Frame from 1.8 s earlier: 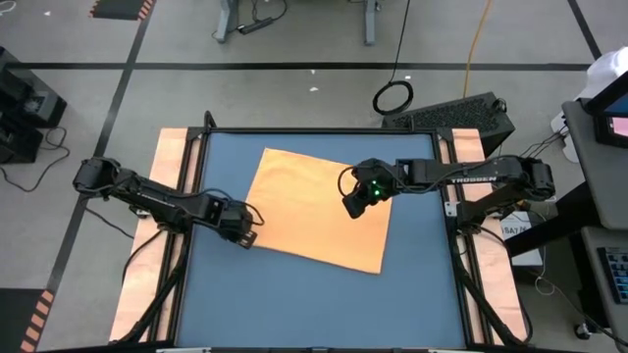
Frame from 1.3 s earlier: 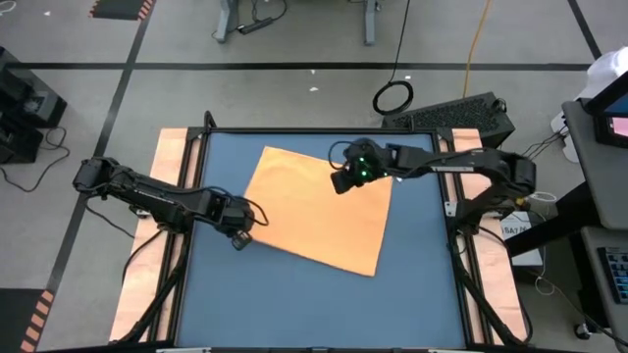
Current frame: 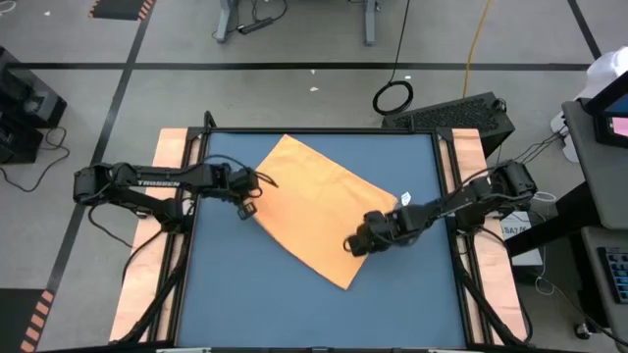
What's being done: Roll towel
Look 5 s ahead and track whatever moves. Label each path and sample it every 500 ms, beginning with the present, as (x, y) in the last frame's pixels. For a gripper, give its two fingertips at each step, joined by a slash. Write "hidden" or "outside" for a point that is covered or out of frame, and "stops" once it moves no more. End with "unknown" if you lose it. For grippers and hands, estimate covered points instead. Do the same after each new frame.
orange towel: (318, 208) (319, 212) (320, 216) (320, 224) (320, 230) (320, 228) (319, 228) stops
robot's left gripper: (247, 193)/(247, 193) (248, 193)/(248, 193) (261, 187)/(261, 187) (277, 182)/(277, 182) (267, 196)/(267, 196) (267, 175)/(267, 175) (271, 172)/(271, 172) (277, 164)/(277, 164) (277, 164)/(277, 164) (274, 159)/(275, 162) (268, 149)/(271, 159)
robot's right gripper: (366, 249)/(366, 249) (358, 263)/(358, 263) (352, 252)/(353, 252) (338, 276)/(338, 276) (335, 255)/(335, 255) (341, 235)/(341, 235) (343, 256)/(343, 256) (327, 268)/(327, 268) (333, 261)/(333, 261) (354, 233)/(354, 233) (349, 186)/(349, 185)

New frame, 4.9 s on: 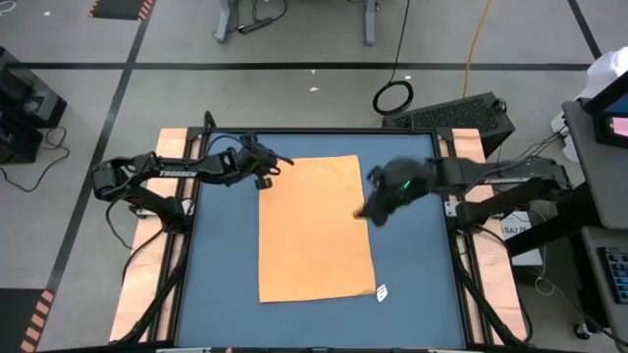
robot's left gripper: (268, 149)/(271, 158) (264, 149)/(269, 162) (251, 151)/(261, 161) (255, 161)/(266, 165) (257, 157)/(267, 159) (255, 154)/(266, 157) (257, 165)/(268, 167) (255, 160)/(266, 159) (264, 161)/(270, 161) stops
robot's right gripper: (354, 214)/(355, 213) (378, 119)/(380, 117) (372, 148)/(376, 144) (350, 167)/(353, 164) (361, 185)/(364, 183) (356, 163)/(361, 161) (342, 157)/(349, 156) (346, 164)/(353, 162) (353, 157)/(362, 157) (351, 155)/(359, 155) (347, 160)/(352, 160)

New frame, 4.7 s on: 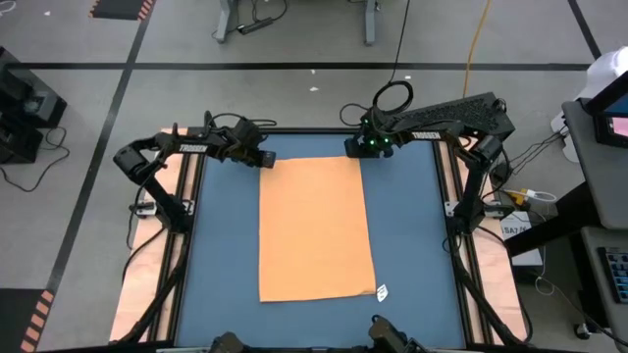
robot's left gripper: (268, 162)/(268, 162) (268, 162)/(268, 162) (264, 159)/(267, 160) (259, 159)/(266, 161) (257, 165)/(261, 166) (260, 163)/(262, 163) (260, 162)/(261, 163) (262, 160)/(264, 161) (268, 152)/(269, 152) (262, 158)/(265, 159) (269, 152)/(276, 151)
robot's right gripper: (349, 157)/(357, 158) (348, 161)/(350, 161) (351, 161)/(351, 161) (351, 161)/(352, 160) (350, 158)/(354, 158) (354, 156)/(362, 156) (348, 161)/(353, 160) (351, 160)/(351, 160) (357, 146)/(357, 146) stops

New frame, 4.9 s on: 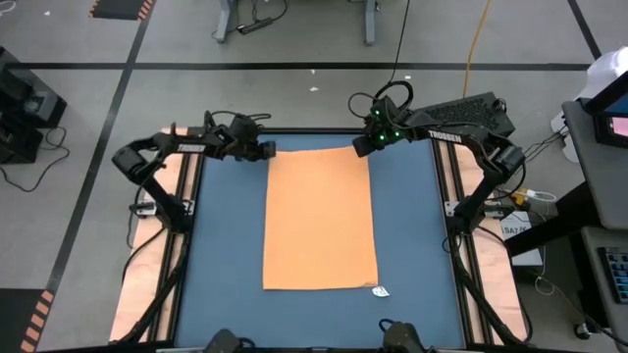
orange towel: (319, 220) (320, 220) (320, 220) (320, 222) (320, 225) (319, 234) (319, 239) (319, 243) (319, 247) (319, 251) (319, 253)
robot's left gripper: (268, 155)/(275, 154) (270, 154)/(277, 153) (277, 155)/(277, 155) (278, 147)/(279, 147) (276, 169)/(276, 169) (272, 200)/(272, 200) (266, 213)/(266, 213) (264, 231)/(264, 231) (261, 246)/(261, 246) (260, 258)/(260, 258) (263, 267)/(263, 267)
robot's right gripper: (359, 148)/(359, 148) (359, 148)/(359, 148) (360, 149)/(360, 149) (364, 150)/(364, 150) (365, 168)/(365, 168) (367, 195)/(367, 195) (372, 218)/(372, 218) (374, 233)/(374, 233) (376, 244)/(376, 244) (378, 253)/(378, 253) (378, 265)/(378, 265)

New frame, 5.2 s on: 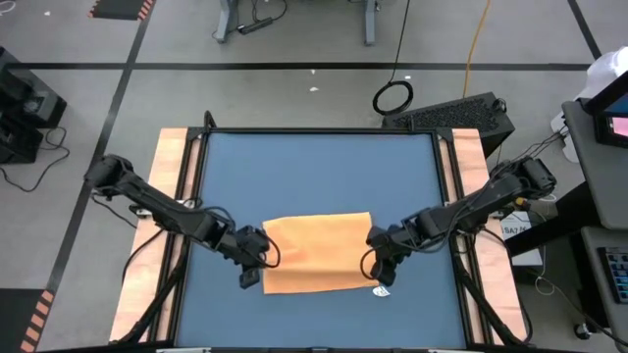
robot's left gripper: (265, 266)/(265, 266) (259, 276)/(259, 276) (260, 277)/(260, 278) (259, 278)/(259, 279) (259, 277)/(259, 279) (259, 276)/(260, 278) (259, 276)/(260, 278) (261, 278)/(261, 278) (268, 263)/(268, 263) (284, 208)/(285, 208) (268, 197)/(269, 197)
robot's right gripper: (376, 267)/(376, 267) (373, 273)/(373, 273) (372, 277)/(372, 277) (374, 283)/(376, 277) (369, 297)/(368, 286) (366, 311)/(362, 293) (361, 305)/(360, 294) (361, 310)/(360, 309) (378, 272)/(378, 271) (382, 215)/(382, 215) (381, 223)/(382, 223)

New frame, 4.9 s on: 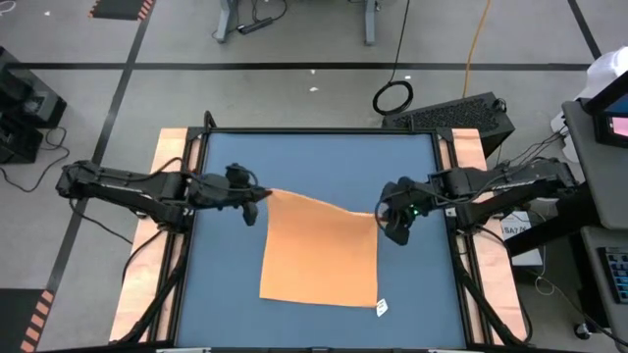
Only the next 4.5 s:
orange towel: (320, 251) (320, 256) (320, 260) (320, 264) (321, 266) (320, 268) (315, 270) stops
robot's left gripper: (271, 191)/(271, 191) (261, 229)/(261, 229) (260, 254)/(260, 254) (262, 271)/(262, 271) (262, 273)/(262, 273) (267, 275)/(267, 276) (262, 288)/(261, 290) (256, 275)/(258, 287) (256, 279)/(260, 285) (258, 291)/(262, 297)
robot's right gripper: (381, 219)/(382, 218) (377, 245)/(377, 244) (375, 274)/(375, 273) (377, 291)/(377, 290) (376, 296)/(376, 294) (379, 304)/(379, 293) (375, 303)/(376, 291) (374, 303)/(374, 291) (371, 299)/(374, 290) (363, 296)/(364, 292)

